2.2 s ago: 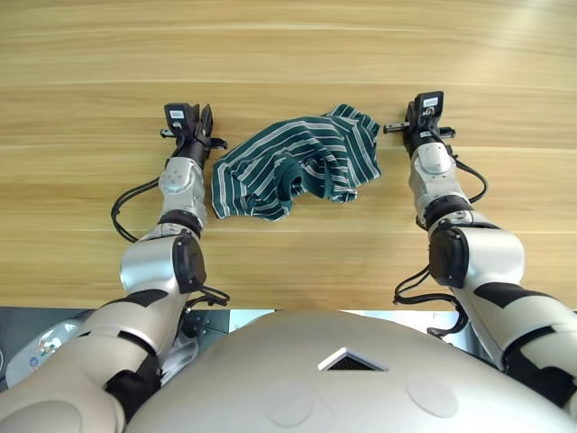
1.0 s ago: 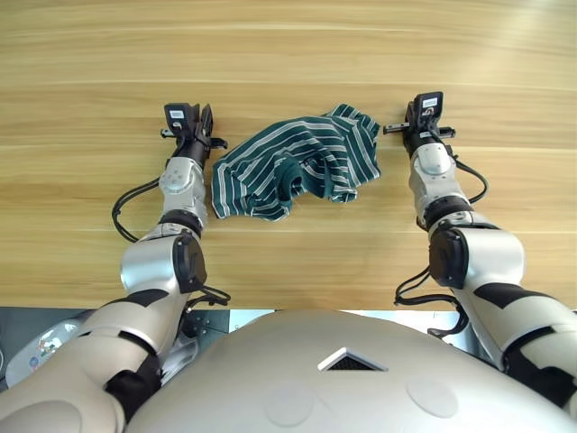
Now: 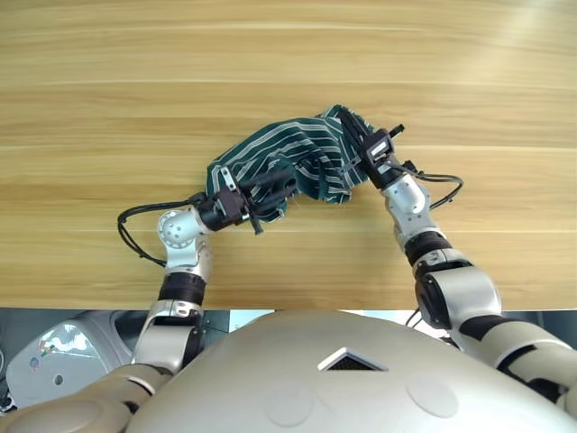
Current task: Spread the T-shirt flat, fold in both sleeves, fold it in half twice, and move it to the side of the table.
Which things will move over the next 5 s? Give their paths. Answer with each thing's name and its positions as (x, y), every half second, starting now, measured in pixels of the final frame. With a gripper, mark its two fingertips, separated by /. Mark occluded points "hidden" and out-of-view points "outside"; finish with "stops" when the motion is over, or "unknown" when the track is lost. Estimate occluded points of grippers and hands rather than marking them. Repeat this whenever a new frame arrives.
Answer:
left gripper: (290, 172)/(296, 184) (276, 175)/(281, 188) (262, 182)/(266, 196) (250, 201)/(251, 212) (252, 195)/(252, 205) (255, 199)/(254, 208) (230, 187)/(230, 193) (227, 177)/(227, 184) (224, 167)/(225, 182) (228, 178)/(227, 212) (231, 180)/(229, 222)
right gripper: (338, 111)/(343, 107) (340, 124)/(344, 121) (340, 137)/(343, 134) (341, 150)/(343, 146) (367, 163)/(368, 159) (353, 164)/(354, 160) (363, 168)/(364, 163) (382, 172)/(383, 167) (399, 175)/(400, 167) (388, 198)/(391, 173) (364, 221)/(365, 187)

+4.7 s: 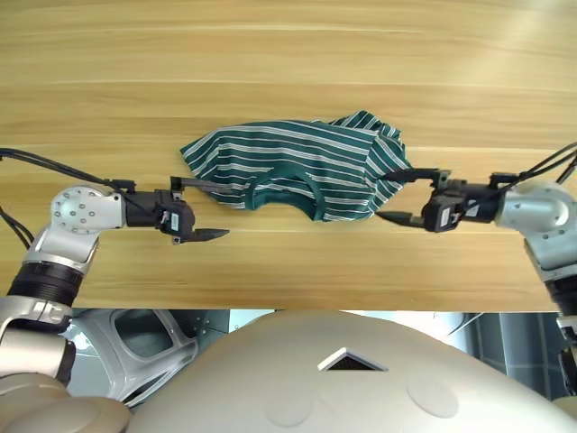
green striped T-shirt: (300, 166) (300, 166) (300, 166) (300, 166) (304, 146) (303, 168) (304, 189) (320, 107) (322, 102) (304, 212) hidden
left gripper: (233, 188)/(230, 232) (229, 175)/(229, 216) (228, 173)/(228, 204) (228, 188)/(226, 195) (229, 127)/(229, 136) (202, 122)/(202, 132) (160, 144)/(159, 154) (158, 83)/(160, 91) (174, 81)/(176, 88) (215, 168)/(215, 176) outside
right gripper: (375, 213)/(379, 178) (356, 226)/(356, 194) (348, 228)/(345, 198) (353, 216)/(350, 199) (388, 147)/(389, 135) (445, 144)/(447, 136) (498, 204)/(499, 195) outside outside (410, 203)/(410, 197) outside

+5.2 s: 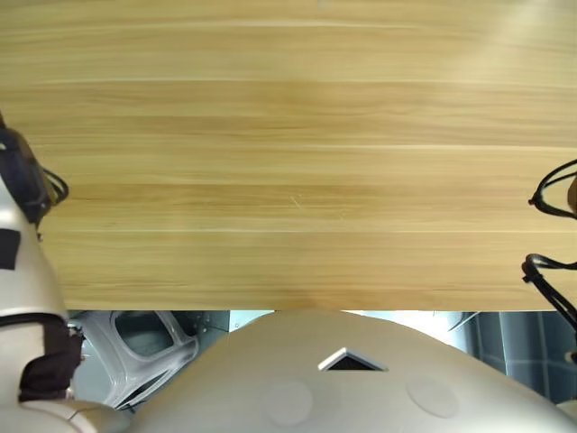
green striped T-shirt: hidden (314, 70) (310, 152) (295, 184) (302, 218) (304, 159) (289, 48) (322, 101) (316, 138) (310, 175) (309, 182)
left gripper: outside (206, 95)/(208, 102) (218, 204)/(219, 210) (160, 185)/(159, 195) (126, 195)/(124, 207) (144, 255)/(140, 265) outside (199, 132)/(201, 145) (211, 177)/(212, 204) (224, 222)/(223, 264) (218, 210)/(217, 237)
right gripper: outside (420, 22)/(424, 14) (394, 210)/(394, 204) (451, 208)/(451, 200) (517, 199)/(517, 189) (547, 230)/(546, 219) outside (428, 46)/(431, 39) (415, 153)/(415, 136) (403, 260)/(400, 232) (405, 246)/(404, 228)

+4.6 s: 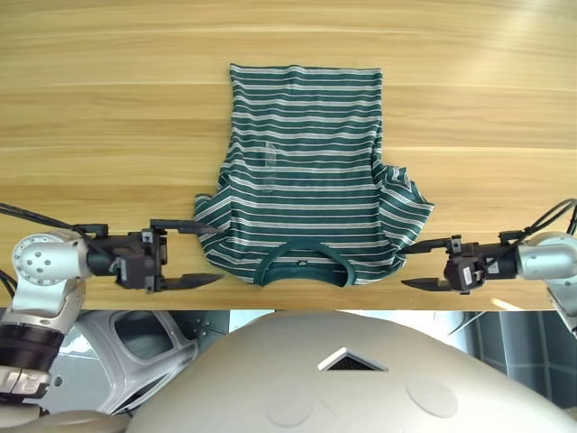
green striped T-shirt: (309, 182) (309, 182) (309, 181) (307, 175) (306, 175) (307, 183) (308, 191) (307, 189) (307, 198) (307, 206) (307, 211)
left gripper: (226, 231)/(225, 276) (216, 205)/(214, 227) (207, 186)/(205, 190) (203, 194)/(201, 199) (198, 200)/(197, 205) (193, 204)/(192, 209) (188, 207)/(187, 212) (190, 126)/(192, 131) (194, 118)/(196, 122) (198, 110)/(200, 114) (185, 142)/(188, 149)
right gripper: (400, 281)/(397, 252) (407, 237)/(405, 222) (412, 201)/(412, 197) (414, 194)/(414, 189) (414, 197)/(415, 192) (412, 215)/(413, 211) (410, 234)/(411, 230) (413, 180)/(415, 177) (409, 170)/(411, 166) (405, 160)/(406, 156) (402, 155)/(404, 151)

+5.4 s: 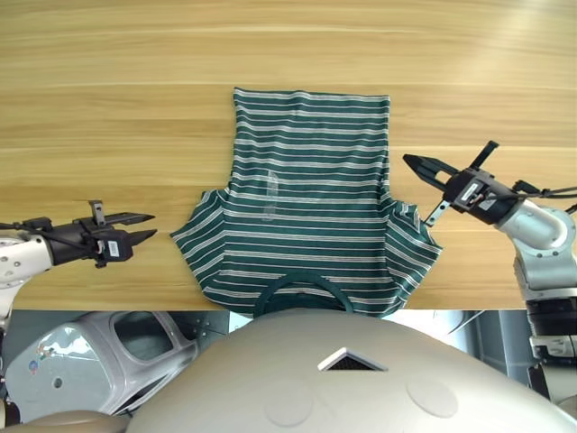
left gripper: (155, 216)/(158, 230) (169, 221)/(169, 234) (179, 220)/(178, 235) (183, 224)/(181, 237) (186, 228)/(184, 238) (190, 233)/(189, 237) (192, 222)/(191, 226) (222, 203)/(221, 208) (255, 228)/(254, 234) (261, 230)/(259, 235) (251, 214)/(252, 229)
right gripper: (403, 158)/(405, 154) (404, 162)/(406, 159) (404, 163)/(406, 160) (404, 167)/(406, 163) (405, 170)/(406, 166) (404, 170)/(406, 167) (403, 170)/(405, 167) (400, 170)/(402, 167) (398, 170)/(399, 167) (395, 171)/(397, 167) (397, 173)/(406, 161)

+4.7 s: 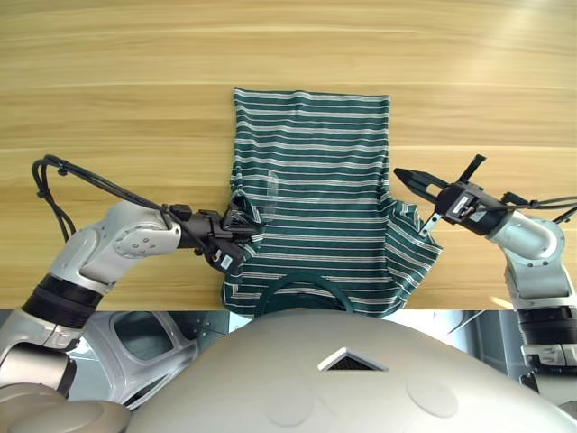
left gripper: (260, 230)/(258, 235) (246, 204)/(248, 225) (231, 177)/(238, 214) (217, 151)/(228, 203) (233, 153)/(240, 205) (245, 151)/(253, 206) (244, 137)/(265, 203) stops
right gripper: (394, 171)/(396, 168) (398, 175)/(412, 156) (402, 178)/(428, 144) (407, 181)/(444, 132) (399, 187)/(438, 135) (405, 200)/(442, 146) (450, 231)/(475, 185) (444, 239)/(460, 206) (437, 247)/(445, 226) (433, 249)/(433, 240) (430, 233)/(431, 229)

